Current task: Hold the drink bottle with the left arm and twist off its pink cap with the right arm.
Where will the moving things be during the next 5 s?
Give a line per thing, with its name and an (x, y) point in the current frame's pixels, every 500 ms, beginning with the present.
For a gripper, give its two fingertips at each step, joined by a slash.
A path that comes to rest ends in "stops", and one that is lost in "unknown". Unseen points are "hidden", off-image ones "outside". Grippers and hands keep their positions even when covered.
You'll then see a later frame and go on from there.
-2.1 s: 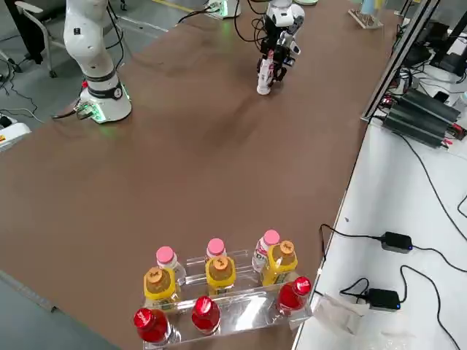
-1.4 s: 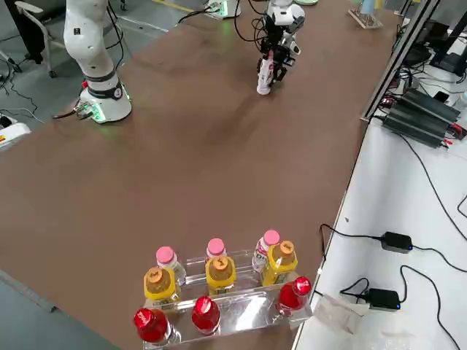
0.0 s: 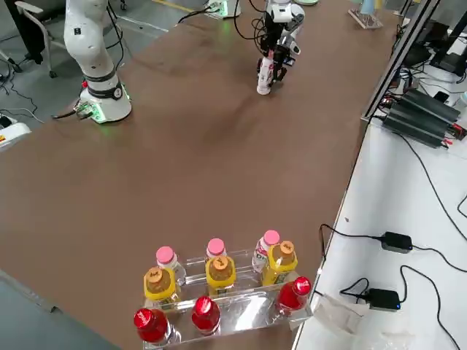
pink bottle cap: (269, 53) (270, 53) (270, 53) (270, 53) (271, 53) (271, 55) (271, 60) (271, 77) (269, 103) (268, 128) (265, 131)
robot's right gripper: (266, 56)/(272, 50) (267, 56)/(271, 51) (267, 56)/(271, 51) (267, 56)/(272, 51) (267, 56)/(272, 51) (269, 54)/(274, 50) (270, 58)/(274, 54) (269, 78)/(273, 72) (268, 114)/(271, 108) (266, 131)/(269, 124) (262, 137)/(265, 130)

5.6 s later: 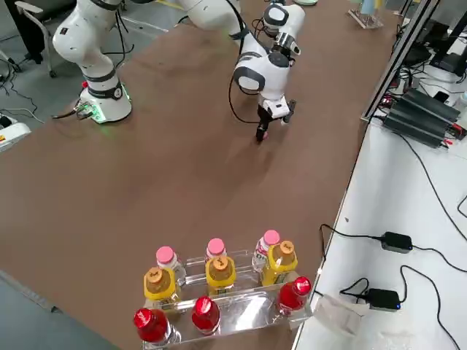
robot's left gripper: (271, 85)/(260, 81) (273, 86)/(260, 81) (276, 86)/(260, 80) (279, 85)/(263, 80) (282, 83)/(266, 77) (293, 75)/(277, 68) (315, 64)/(300, 60) (333, 51)/(317, 48) (334, 50)/(318, 47) (336, 48)/(323, 44) (337, 24)/(331, 19)
robot's right gripper: (261, 139)/(266, 127) (263, 125)/(269, 110) (261, 107)/(271, 91) (250, 89)/(262, 72) (229, 67)/(244, 50) (210, 47)/(229, 34) (208, 49)/(227, 35) (211, 48)/(230, 34) stops

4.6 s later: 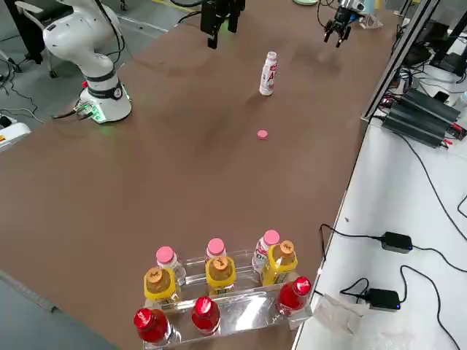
robot's left gripper: (336, 45)/(324, 41) (338, 19)/(332, 14) outside outside outside outside outside outside stops

